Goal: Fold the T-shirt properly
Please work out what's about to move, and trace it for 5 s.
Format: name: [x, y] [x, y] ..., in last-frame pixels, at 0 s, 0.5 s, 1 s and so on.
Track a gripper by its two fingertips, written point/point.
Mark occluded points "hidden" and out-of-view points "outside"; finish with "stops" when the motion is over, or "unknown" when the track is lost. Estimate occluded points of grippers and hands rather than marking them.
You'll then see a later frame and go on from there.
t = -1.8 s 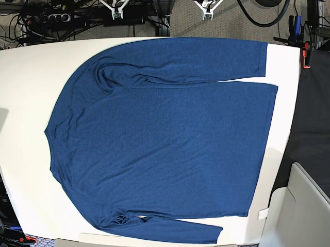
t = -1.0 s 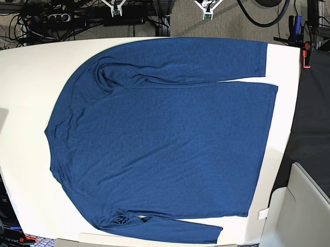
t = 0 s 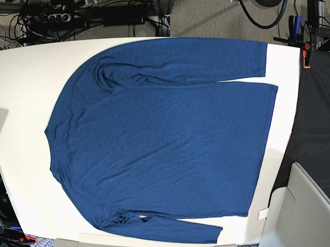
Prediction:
robot's left gripper: outside outside [247, 20]/[247, 20] [259, 43]/[257, 43] [276, 57]/[262, 59] [270, 57]/[258, 60] [265, 60]/[252, 63] [249, 58]/[244, 59] [244, 59]/[244, 59] stops
robot's right gripper: outside outside [62, 14]/[61, 14] [54, 29]/[53, 29] [49, 50]/[40, 51] [45, 60]/[34, 63] [48, 69]/[38, 70] [63, 78]/[53, 78] [69, 75]/[59, 74] [75, 74]/[66, 72] [74, 86]/[66, 82]

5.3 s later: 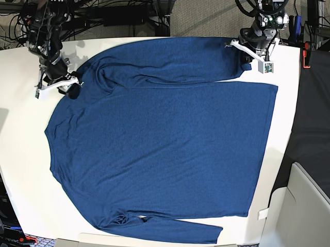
blue long-sleeved T-shirt: [161, 136] [156, 136] [152, 136] [148, 137] [150, 143] stops
robot's left gripper: [244, 58]/[243, 58] [244, 56]/[243, 56] [249, 65]/[248, 65] [253, 105]/[253, 105] [270, 113]/[269, 113] [266, 97]/[265, 97] [270, 88]/[257, 91] [268, 80]/[256, 83] [255, 86]/[248, 88] [252, 85]/[251, 85] [260, 104]/[259, 104]
robot's right gripper: [80, 91]/[73, 88] [69, 74]/[69, 73] [58, 72]/[58, 71] [58, 78]/[57, 77] [56, 84]/[55, 83] [60, 84]/[59, 83] [62, 83]/[61, 82] [62, 83]/[61, 82] [62, 82]/[62, 82] [62, 82]/[62, 82] [54, 93]/[53, 93]

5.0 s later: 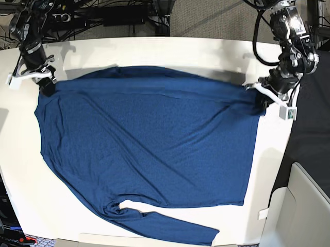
blue long-sleeved T-shirt: [147, 144] [147, 161] [147, 163] [146, 163] [146, 163] [146, 163] [146, 163] [146, 163] [146, 163] [145, 154] [142, 138]
robot's left gripper: [260, 104]/[259, 104] [256, 126]/[255, 126] [255, 135]/[254, 136] [255, 131]/[249, 134] [270, 120]/[261, 123] [258, 110]/[248, 116] [247, 123]/[239, 130] [238, 123]/[237, 123] [238, 122]/[237, 123] [239, 116]/[239, 116] [246, 98]/[245, 98]
robot's right gripper: [54, 93]/[53, 93] [43, 120]/[43, 120] [52, 135]/[52, 135] [59, 131]/[54, 123] [47, 119]/[40, 112] [43, 110]/[35, 103] [43, 108]/[36, 101] [42, 101]/[37, 91] [46, 119]/[44, 109] [46, 104]/[46, 103] [37, 83]/[37, 82]

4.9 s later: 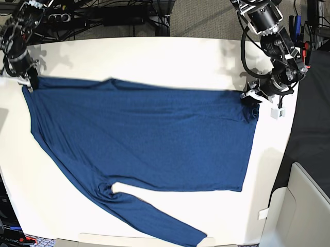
blue long-sleeved T-shirt: [143, 142] [141, 122] [139, 114] stops
robot's left gripper: [245, 102]/[244, 102] [251, 74]/[250, 74] [249, 70]/[245, 70] [263, 68]/[254, 69] [278, 116]/[269, 118] [248, 155]/[240, 158] [254, 161]/[247, 165] [237, 159]/[229, 162] [226, 159]/[226, 159] stops
robot's right gripper: [38, 89]/[38, 88] [36, 69]/[35, 68] [26, 65]/[25, 61] [11, 67]/[9, 60] outside [28, 136]/[21, 132] [33, 146]/[26, 142] [31, 149]/[24, 145] [41, 149]/[34, 145] [65, 161]/[54, 160] [72, 149]/[54, 148]

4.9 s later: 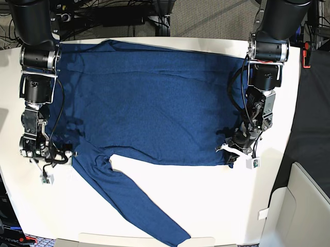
blue long-sleeved T-shirt: [139, 114] [139, 114] [140, 112] [137, 108] [130, 100] [124, 94] stops
robot's left gripper: [226, 159]/[225, 159] [226, 159]/[225, 159] [223, 159]/[222, 159] [246, 150]/[245, 150] [253, 123]/[253, 123] [254, 108]/[253, 108] [256, 107]/[247, 108] [269, 119]/[259, 121] [269, 124]/[259, 126] stops
robot's right gripper: [70, 156]/[52, 156] [73, 145]/[61, 144] [74, 143]/[72, 144] [53, 123]/[52, 123] [39, 93]/[38, 93] [39, 85]/[37, 85] [38, 82]/[29, 81] [34, 116]/[20, 111] [72, 164]/[57, 161] [79, 161]/[64, 159] [89, 153]/[74, 152]

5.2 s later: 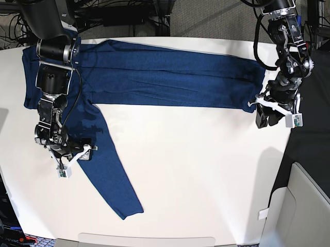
blue long-sleeved T-shirt: [123, 93] [125, 91] [131, 84] [135, 80] [135, 80] [135, 80] [137, 79] [138, 78] [139, 77] stops
robot's left gripper: [268, 124]/[259, 125] [269, 123]/[259, 125] [264, 118]/[254, 120] [262, 116]/[253, 117] [260, 112]/[251, 113] [260, 112]/[250, 113] [260, 112]/[250, 114] [260, 113]/[251, 114] [289, 101]/[280, 105] [291, 97]/[282, 101] [269, 99]/[256, 100]
robot's right gripper: [93, 152]/[78, 151] [95, 138]/[94, 138] [127, 109]/[126, 109] [155, 72]/[154, 74] [132, 92]/[113, 107] [116, 138]/[97, 148] [130, 126]/[112, 136] [160, 120]/[157, 123] [233, 101]/[230, 105] [236, 99]/[230, 110] [158, 104]/[148, 114]

